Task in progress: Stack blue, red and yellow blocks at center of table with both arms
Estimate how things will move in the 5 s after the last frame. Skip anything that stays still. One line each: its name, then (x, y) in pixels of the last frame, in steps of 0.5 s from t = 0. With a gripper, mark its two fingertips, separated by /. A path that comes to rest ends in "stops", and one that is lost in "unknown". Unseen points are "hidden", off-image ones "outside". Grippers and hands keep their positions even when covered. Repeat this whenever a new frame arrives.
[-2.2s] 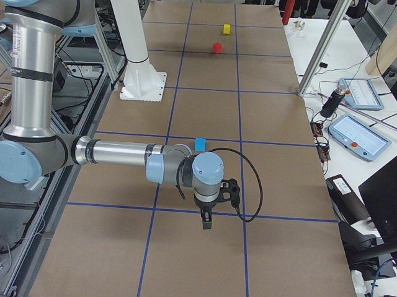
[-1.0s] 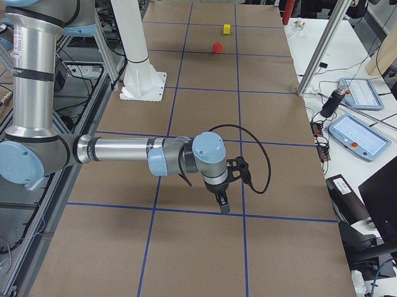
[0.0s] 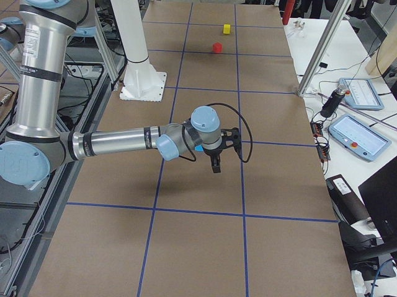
blue block: (200, 144) (200, 144) (200, 144) (200, 144) (205, 136) (213, 119) (220, 90) (218, 87) (215, 87) stops
robot's right gripper: (216, 151)/(218, 170) (206, 133)/(204, 148) (199, 133)/(197, 147) (200, 137)/(199, 150) (201, 141)/(201, 149) (214, 116)/(214, 123) (220, 88)/(220, 94) (216, 83)/(216, 88) (214, 84)/(214, 89) (220, 77)/(220, 86) (242, 76)/(244, 86)

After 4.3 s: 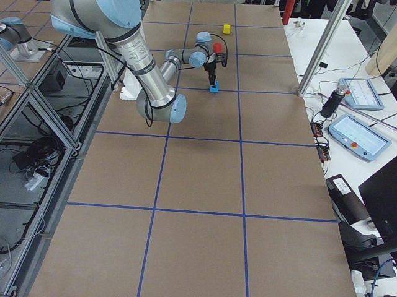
red block: (217, 48) (217, 48) (217, 48) (217, 48) (217, 48) (217, 48) (217, 48) (217, 47) (217, 48) (217, 55) (217, 63)
robot's left gripper: outside outside outside/(224, 2) (226, 15)/(219, 20) (223, 31)/(215, 35) (224, 41)/(215, 45) (223, 46)/(215, 51) (222, 50)/(215, 54) (220, 49)/(215, 51) (222, 51)/(219, 54) (218, 68)/(217, 72)
robot's right gripper: (215, 80)/(215, 88) (232, 74)/(232, 84) (251, 85)/(255, 96) (256, 120)/(265, 135) (240, 164)/(250, 183) (234, 173)/(244, 194) (234, 174)/(244, 194) (233, 175)/(243, 196) (228, 187)/(235, 209) (213, 201)/(218, 224) (212, 202)/(217, 225)

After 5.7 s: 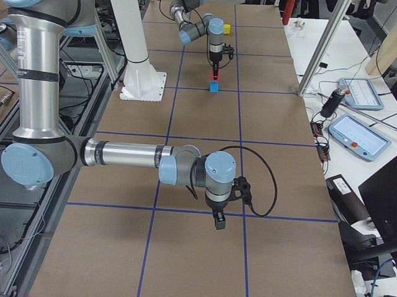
robot's left gripper: (216, 76)/(216, 81) (215, 78)/(215, 83) (215, 79)/(215, 84) (215, 79)/(215, 84) (215, 80)/(215, 85) (215, 80)/(215, 85) (215, 81)/(215, 86) (215, 80)/(214, 86) (221, 68)/(219, 76) (226, 45)/(221, 52) (228, 25)/(223, 31)

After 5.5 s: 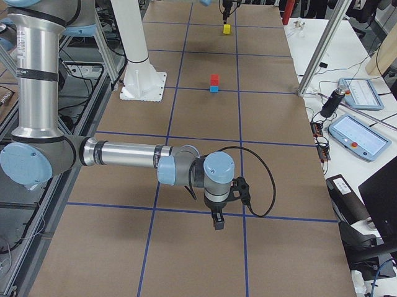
yellow block: (226, 29) (226, 29) (226, 29) (227, 28) (230, 26) (231, 27) (230, 36) (220, 59) (217, 66) (215, 71) (215, 73)
robot's left gripper: (229, 21)/(226, 28) (229, 25)/(226, 31) (229, 27)/(227, 33) (229, 29)/(227, 34) (230, 29)/(229, 33) (235, 23)/(234, 27) (230, 37)/(230, 41) (219, 59)/(221, 64) (214, 69)/(215, 74) stops

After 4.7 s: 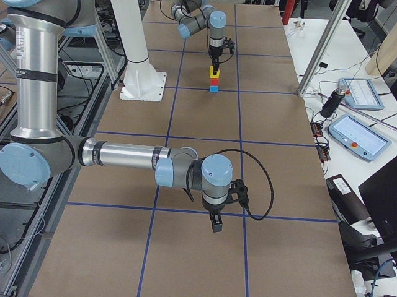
robot's left gripper: (214, 71)/(215, 76) (215, 71)/(215, 76) (215, 71)/(215, 77) (215, 71)/(215, 77) (215, 72)/(215, 77) (214, 68)/(214, 77) (215, 51)/(215, 58) (228, 18)/(225, 25) outside outside outside

